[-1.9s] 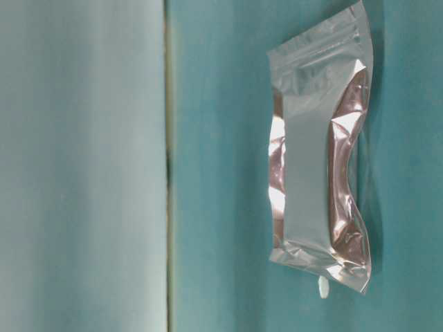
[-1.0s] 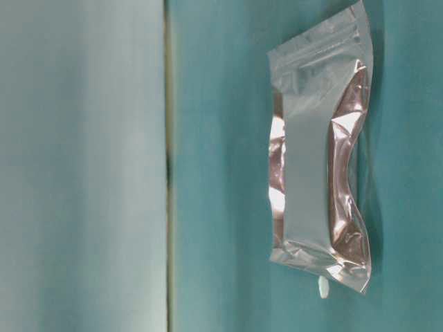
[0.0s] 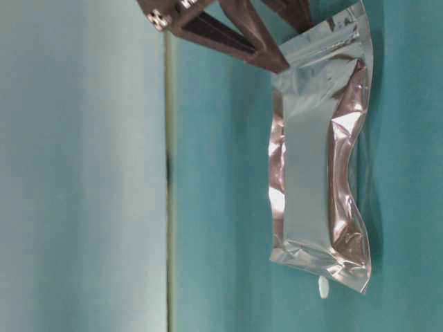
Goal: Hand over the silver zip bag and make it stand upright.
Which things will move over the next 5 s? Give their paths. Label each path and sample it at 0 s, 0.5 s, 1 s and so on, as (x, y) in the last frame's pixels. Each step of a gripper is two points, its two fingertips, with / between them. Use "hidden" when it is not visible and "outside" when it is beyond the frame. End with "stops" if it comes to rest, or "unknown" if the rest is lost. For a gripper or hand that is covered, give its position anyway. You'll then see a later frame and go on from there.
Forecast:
silver zip bag: (315, 158) (315, 158) (305, 156) (290, 154) (275, 151) (239, 144) (197, 137) (166, 132) (183, 145) (193, 149) (192, 154)
left gripper: (284, 68)/(311, 37) (290, 89)/(309, 44) (271, 99)/(285, 58) (237, 101)/(246, 77) (203, 104)/(207, 95) (166, 115)/(168, 110) (127, 129)/(128, 125) (100, 142)/(100, 140) (120, 158)/(120, 155) (133, 161)/(133, 158) (132, 170)/(132, 167)

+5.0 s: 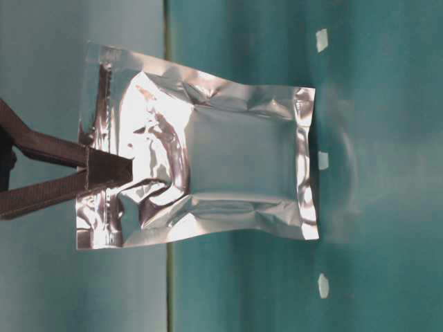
left gripper: (132, 170)/(132, 167) (132, 172)/(132, 169) (132, 172)/(132, 169) (131, 172)/(131, 169) (130, 174)/(130, 171) (131, 177)/(131, 172) (126, 166)/(125, 156) (89, 116)/(85, 101) (53, 66)/(45, 46) (16, 20)/(9, 2) outside
right gripper: outside (182, 303)/(168, 285) (249, 216)/(221, 220) (270, 147)/(237, 164) (277, 142)/(251, 155) (280, 142)/(261, 152) (281, 142)/(262, 152) stops

